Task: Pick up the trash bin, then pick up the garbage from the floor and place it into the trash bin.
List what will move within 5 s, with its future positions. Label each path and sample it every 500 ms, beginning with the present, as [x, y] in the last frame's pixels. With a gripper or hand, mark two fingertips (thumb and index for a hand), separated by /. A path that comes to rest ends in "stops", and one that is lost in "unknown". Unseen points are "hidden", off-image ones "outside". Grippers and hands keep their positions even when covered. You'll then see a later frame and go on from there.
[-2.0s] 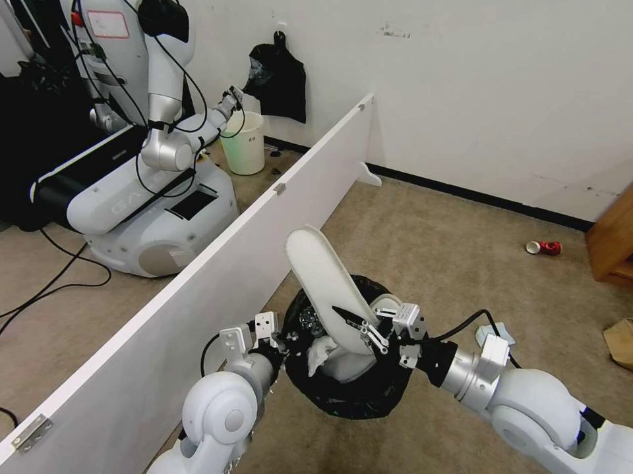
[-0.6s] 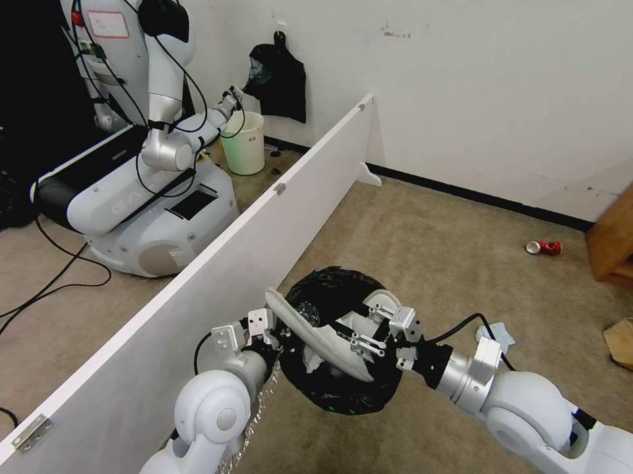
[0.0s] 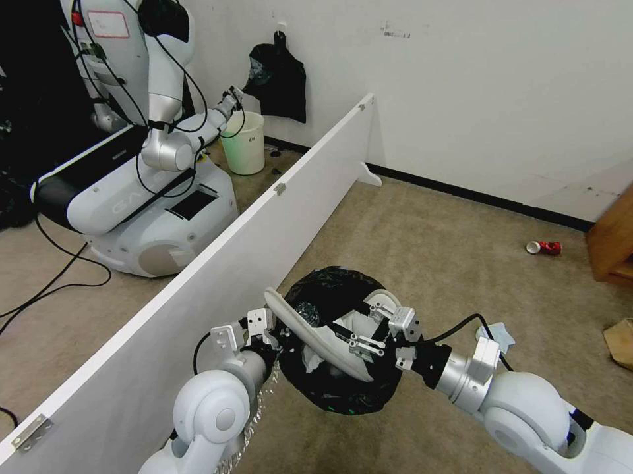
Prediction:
trash bin with black liner: [341, 341] [338, 345] [332, 347] [329, 348] [327, 347] [334, 350] [340, 353] [345, 354] [350, 353] stops
white slipper: [319, 336] [316, 340] [312, 341] [309, 342] [308, 341] [314, 343] [320, 346] [325, 346] stops
white slipper: [363, 329] [358, 333] [352, 335] [352, 336] [351, 336] [359, 339] [367, 343] [372, 344] [376, 342] stops
light blue face mask: [496, 338] [496, 338] [496, 338] hidden [496, 338] [496, 338] [496, 338] [496, 338] [496, 338] [496, 338] [469, 325]
human hand: outside outside [250, 76]/[255, 81] [255, 71]/[263, 80] [233, 77]/[239, 78] outside outside outside outside [245, 77]/[251, 83] outside
robot's left gripper: [292, 325]/[292, 325] [287, 329]/[287, 329] [282, 333]/[282, 332] [278, 333]/[278, 333] [277, 332]/[277, 332] [279, 333]/[279, 333] [288, 332]/[288, 332] [300, 334]/[300, 334] [305, 335]/[305, 335] [303, 333]/[304, 333] [300, 333]/[301, 333]
robot's right gripper: [345, 300]/[328, 322] [350, 284]/[332, 306] [359, 267]/[340, 290] [375, 247]/[353, 269] [410, 234]/[387, 255] [452, 244]/[423, 266] [498, 256]/[457, 278] [536, 267]/[486, 288] [584, 282]/[520, 294] [586, 290]/[521, 301] [583, 288]/[518, 299]

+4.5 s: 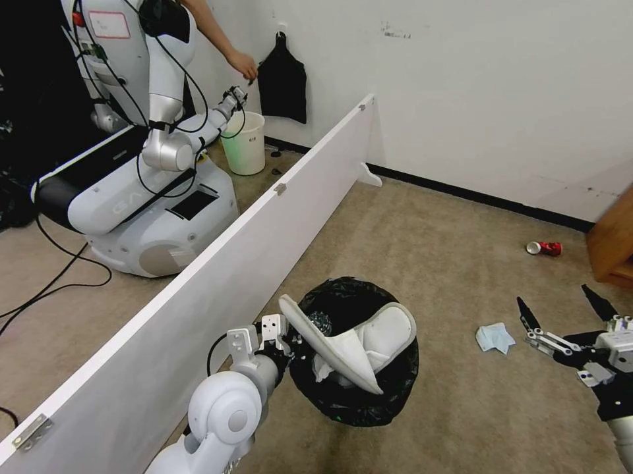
trash bin with black liner: [354, 352] [351, 352] [348, 352] [345, 352] [342, 350] [339, 348] stops
white slipper: [332, 346] [330, 346] [327, 346] [324, 347] [322, 345] [319, 343] stops
white slipper: [380, 341] [377, 341] [374, 341] [371, 342] [367, 340] [364, 339] [361, 337] stops
light blue face mask: [496, 338] [469, 325] [443, 313] [416, 300] [400, 295] [394, 293] stops
robot's left gripper: [303, 333]/[304, 333] [300, 333]/[301, 333] [298, 333]/[298, 333] [296, 333]/[296, 333] [292, 331]/[292, 331] [290, 331]/[290, 331] stops
robot's right gripper: [586, 290]/[521, 301] [583, 288]/[518, 299] [576, 291]/[513, 301] [568, 293]/[508, 302] [566, 294]/[506, 303] [565, 293]/[505, 302] [565, 291]/[505, 300] [564, 292]/[504, 300] [564, 293]/[505, 301] [562, 295]/[503, 303] [557, 295]/[498, 304]

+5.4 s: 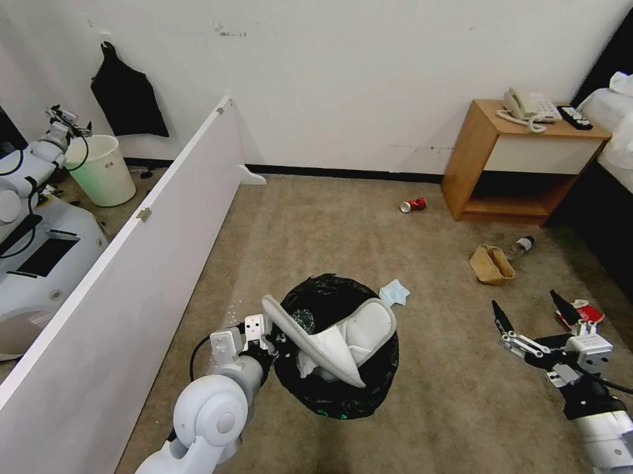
light blue face mask: [394, 293] [394, 293] [394, 293] [394, 295] [396, 304] [400, 319] [403, 331] [404, 335] [406, 342] [411, 362] [413, 370]
robot's right gripper: [554, 296]/[496, 305] [552, 297]/[495, 306] [549, 297]/[492, 307] [545, 298]/[489, 308] stops

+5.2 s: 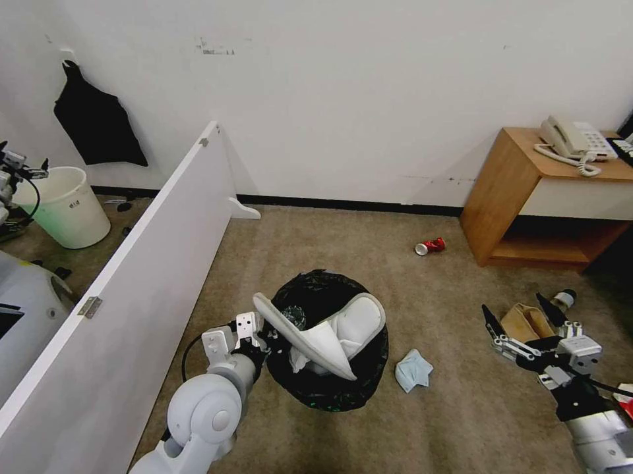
trash bin with black liner: [327, 341] [322, 340] [314, 340] [310, 343] [309, 347] [308, 347] stops
white slipper: [307, 338] [301, 337] [293, 338] [290, 341] [289, 345] [288, 347] stops
white slipper: [350, 331] [344, 331] [334, 330] [330, 333] [330, 337] stops
robot's left gripper: [279, 326]/[279, 326] [273, 325]/[273, 325] [264, 328]/[264, 328] [261, 334]/[261, 334] [260, 339]/[261, 339] [258, 337]/[258, 337] stops
robot's right gripper: [540, 298]/[486, 309] [533, 299]/[481, 309] [506, 302]/[460, 311] [469, 323]/[431, 331] [470, 344]/[432, 346] [465, 366]/[428, 363] [447, 385]/[411, 382] [430, 393]/[395, 389] [425, 391]/[391, 387] [424, 381]/[391, 377] [422, 377]/[389, 373]

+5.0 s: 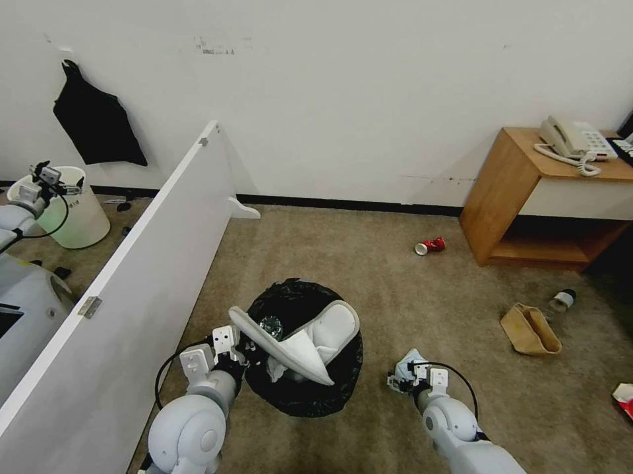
trash bin with black liner: [304, 348] [304, 349] [305, 349] [304, 349] [305, 349] [304, 351] [304, 350] [305, 351] [305, 352] [308, 356] [315, 361]
white slipper: [283, 347] [284, 348] [284, 348] [283, 348] [284, 349] [285, 350] [284, 349] [285, 349] [285, 349] [289, 353] [296, 357]
white slipper: [325, 338] [325, 339] [326, 339] [325, 339] [325, 340] [325, 342] [325, 340] [326, 342] [327, 345] [330, 349] [337, 353]
light blue face mask: [413, 370] [414, 368] [416, 365] [413, 361] [402, 355] [400, 354] [400, 352] [419, 346] [441, 331] [458, 301] [452, 264]
robot's left gripper: [254, 337]/[254, 337] [254, 337]/[255, 337] [255, 337]/[255, 337] [254, 338]/[254, 338] [255, 338]/[255, 338] [256, 341]/[256, 341] [255, 338]/[255, 338] [256, 338]/[256, 338] [257, 336]/[257, 336] [263, 340]/[263, 340] [269, 342]/[269, 342]
robot's right gripper: [422, 377]/[389, 373] [427, 374]/[394, 369] [438, 375]/[404, 370] [424, 370]/[402, 367] [413, 364]/[410, 363] [410, 357]/[409, 357] [408, 350]/[408, 350] [428, 342]/[428, 342] [452, 327]/[452, 327] [473, 294]/[472, 294] [467, 255]/[467, 255]

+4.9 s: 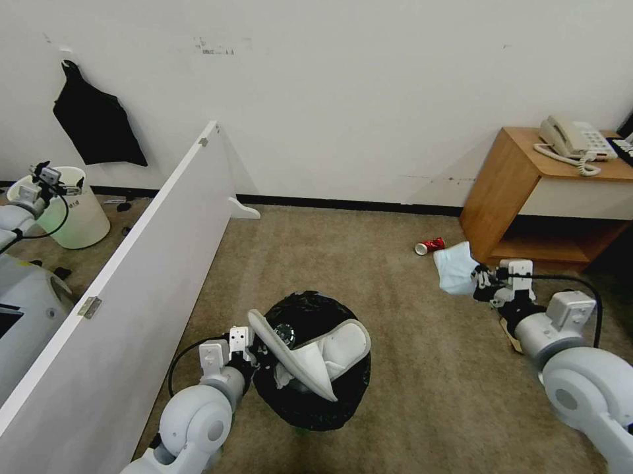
trash bin with black liner: [313, 360] [323, 364] [336, 364] [342, 364] [346, 363] [349, 362] [355, 362] [356, 363] [354, 363] [350, 364] [345, 367]
white slipper: [294, 356] [304, 358] [317, 358] [322, 358] [326, 358] [329, 357] [335, 357] [336, 359] [333, 360] [329, 361] [325, 364]
white slipper: [334, 353] [346, 356] [359, 356] [366, 356] [370, 355] [372, 355] [379, 355] [382, 356] [380, 356] [376, 357] [369, 361]
light blue face mask: [456, 269] [435, 250] [403, 253] [375, 271] [357, 292] [346, 308] [343, 320] [340, 331] [337, 335] [336, 335] [340, 332]
robot's left gripper: [266, 341]/[267, 341] [277, 343]/[277, 343] [289, 341]/[290, 341] [294, 340]/[294, 340] [298, 339]/[298, 339] [299, 338]/[299, 338] [304, 338]/[305, 338] [307, 338]/[307, 338] [305, 338]/[305, 338] [300, 339]/[301, 339] [294, 344]/[294, 344]
robot's right gripper: [470, 261]/[470, 261] [451, 238]/[451, 238] [413, 242]/[413, 242] [387, 259]/[387, 259] [365, 284]/[365, 284] [356, 294]/[356, 294] [354, 308]/[354, 308] [349, 322]/[349, 322] [347, 326]/[347, 326] [347, 324]/[347, 324] [352, 314]/[352, 314]

